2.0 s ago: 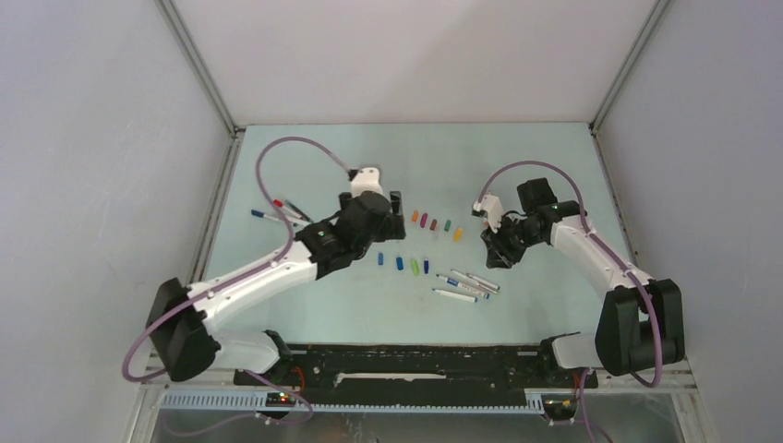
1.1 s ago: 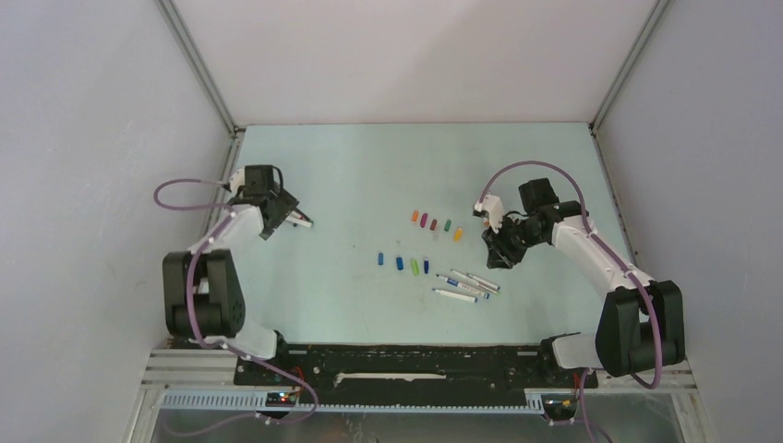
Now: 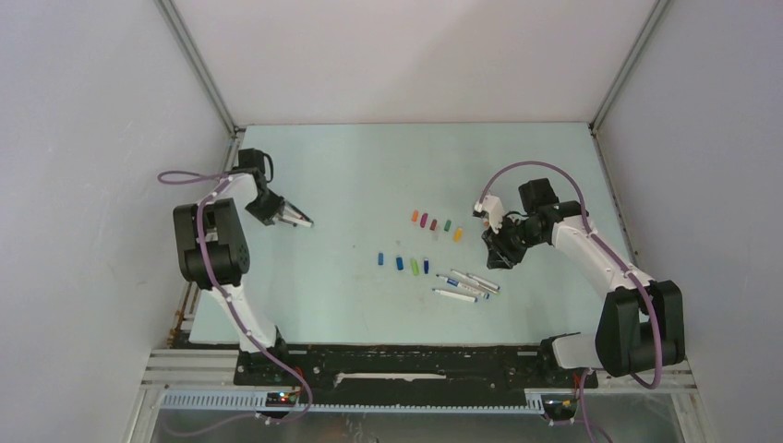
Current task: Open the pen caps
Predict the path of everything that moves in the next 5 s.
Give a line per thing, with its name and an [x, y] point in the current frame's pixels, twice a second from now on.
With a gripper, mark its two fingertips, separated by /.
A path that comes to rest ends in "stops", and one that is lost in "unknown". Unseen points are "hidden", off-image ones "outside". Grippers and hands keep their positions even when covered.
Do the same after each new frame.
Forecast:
robot's left gripper: [273, 222]/[279, 215] [275, 222]/[280, 216] [274, 214]/[280, 206] [290, 227]/[298, 219] [295, 232]/[302, 226] [296, 228]/[303, 222] stops

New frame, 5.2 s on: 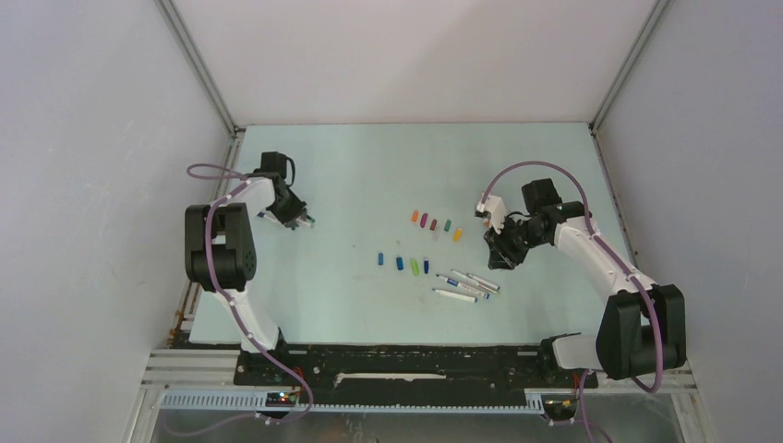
white marker body: [295, 224] [292, 224] [306, 237] [327, 251] [334, 255] [335, 255] [338, 251] [374, 233] [429, 222] [473, 225] [478, 223]
grey pen cap: hidden hidden hidden hidden hidden hidden hidden [370, 211] [426, 199] [472, 202] [477, 200]
robot's left gripper: [298, 224]/[303, 219] [296, 229]/[299, 226] [306, 246]/[308, 244] [333, 258]/[336, 257] [334, 260]/[341, 257] [332, 255]/[339, 252] [336, 254]/[336, 254] [365, 232]/[365, 232] [448, 217]/[448, 217] [475, 230]/[475, 230] [480, 227]/[480, 227]
robot's right gripper: [490, 265]/[493, 259] [490, 265]/[493, 258] [490, 263]/[494, 256] [490, 262]/[494, 256] [490, 263]/[494, 256] [491, 263]/[494, 256] [489, 264]/[492, 257] [476, 265]/[477, 256] [475, 258]/[474, 243] [473, 245]/[474, 235] [470, 241]/[470, 239]

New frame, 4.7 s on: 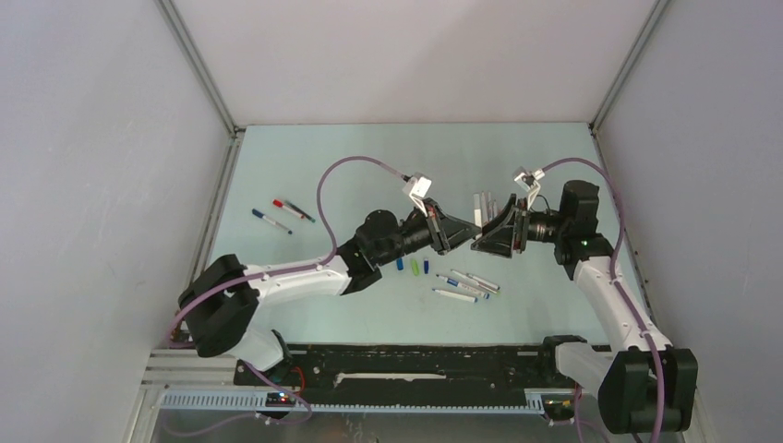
white marker body: [478, 223] [477, 223] [480, 229] [479, 231] [476, 231] [468, 234] [480, 237] [488, 242] [487, 254] [486, 258] [475, 200]
grey pen cap: [477, 201] [476, 199] [476, 207] [475, 209] [474, 208] [448, 126] [404, 170] [374, 203] hidden hidden hidden
robot's left gripper: [480, 228]/[480, 228] [474, 224]/[483, 229] [450, 197]/[473, 210] [472, 201]/[486, 209] [478, 201]/[478, 201] [456, 132]/[456, 132] [363, 118]/[363, 118] [378, 229]/[379, 229] [396, 258]/[396, 258] [400, 250]/[400, 250] [373, 198]/[373, 198]
robot's right gripper: [471, 244]/[472, 236] [470, 241]/[470, 240] [472, 247]/[471, 246] [471, 249]/[470, 248] [469, 247]/[469, 246] [462, 249]/[462, 247] [471, 249]/[471, 248] [497, 257]/[498, 256] [499, 274]/[500, 273] [500, 275]/[501, 274] [481, 217]/[482, 216]

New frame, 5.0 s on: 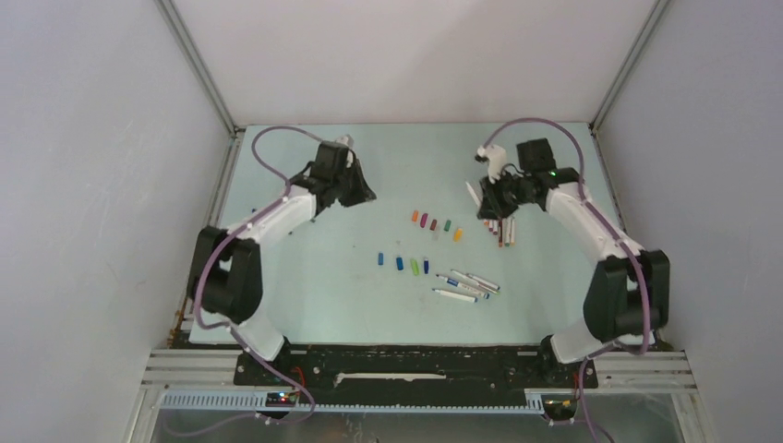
white marker body: [475, 197] [428, 177] [428, 182] stops
robot's left gripper: [373, 197]/[373, 197] [362, 189]/[362, 189] [361, 195]/[363, 194] [358, 200]/[364, 197] [354, 197]/[365, 192] [312, 187]/[337, 178] [272, 221]/[294, 199] [266, 225]/[282, 209] [273, 230]/[284, 220] [278, 229]/[281, 226] [279, 230]/[279, 229]
robot's right gripper: [480, 215]/[481, 214] [426, 190]/[428, 190] [428, 194]/[431, 195] [429, 194]/[435, 195] [426, 189]/[437, 189] [454, 187]/[474, 169] [484, 231]/[498, 210] [483, 229]/[497, 207] [483, 228]/[497, 206] [483, 228]/[497, 206] [480, 234]/[491, 209]

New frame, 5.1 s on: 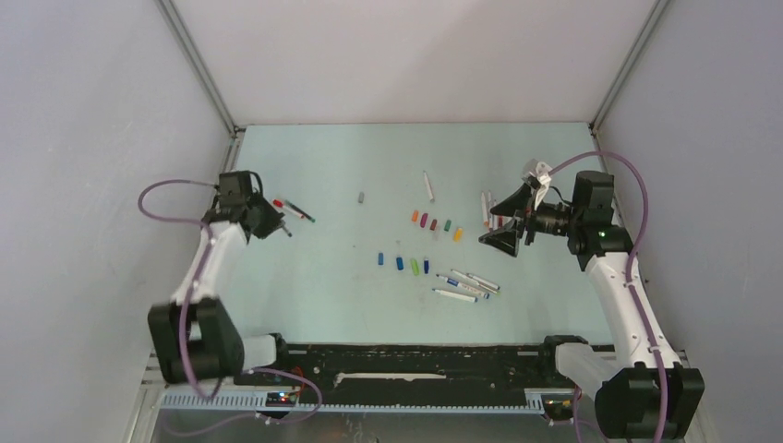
thin white pen body: [278, 223] [360, 195] [432, 208] [461, 219] [469, 221] [473, 222] [474, 224] [473, 234] [470, 244] stops
blue pen cap: hidden [349, 169] [427, 180] [459, 192] [468, 194] [472, 195] [472, 196] [468, 208] [463, 220] stops
robot's left gripper: [282, 223]/[283, 223] [366, 203]/[367, 203] [436, 217]/[437, 217] [464, 229]/[465, 229] [474, 230]/[475, 230] [475, 232]/[476, 232] [478, 233]/[478, 234] [450, 216]/[466, 229] [435, 207]/[458, 220] [462, 213]/[474, 219] [470, 218]/[472, 219]
robot's right gripper: [479, 237]/[489, 211] [472, 257]/[474, 231] [464, 241]/[469, 223] [467, 225]/[472, 215] [463, 225]/[465, 220] [467, 220]/[469, 215] [465, 220]/[466, 219] [465, 229]/[465, 228] [462, 244]/[462, 244] stops

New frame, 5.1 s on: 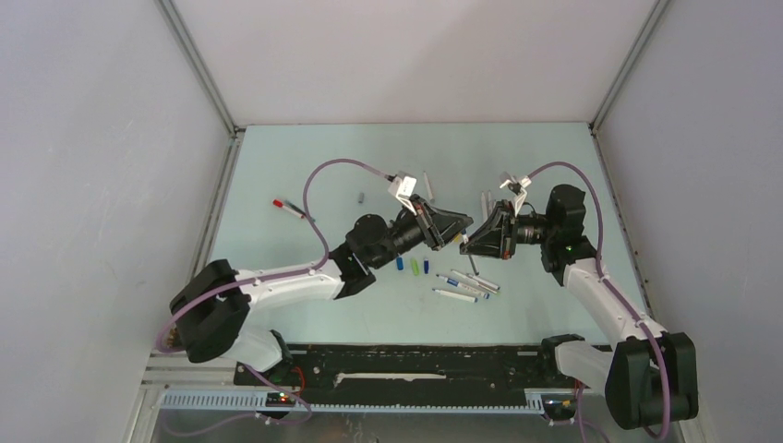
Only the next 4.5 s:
thin white pen body: [469, 247] [448, 256] [462, 249] [475, 242] [475, 242] [475, 242] [475, 242] [475, 242] [477, 235] [471, 217]
blue pen cap: [461, 225] [391, 144] [374, 166] [364, 189] [367, 193] [367, 198] stops
robot's left gripper: [470, 217]/[472, 218] [395, 131]/[398, 131] [354, 148]/[357, 147] [363, 185]/[367, 184] [368, 189]/[371, 188] [368, 197]/[371, 196] [367, 197]/[371, 197] [365, 193]/[372, 192] [337, 178]/[356, 177] [295, 207]/[329, 201]
robot's right gripper: [459, 247]/[459, 247] [440, 255]/[440, 255] [458, 245]/[458, 244] [467, 241]/[467, 240] [468, 241]/[468, 240] [468, 240]/[468, 240] [468, 240]/[468, 240] [468, 240]/[468, 240] [471, 236]/[471, 235] [461, 213]/[461, 213]

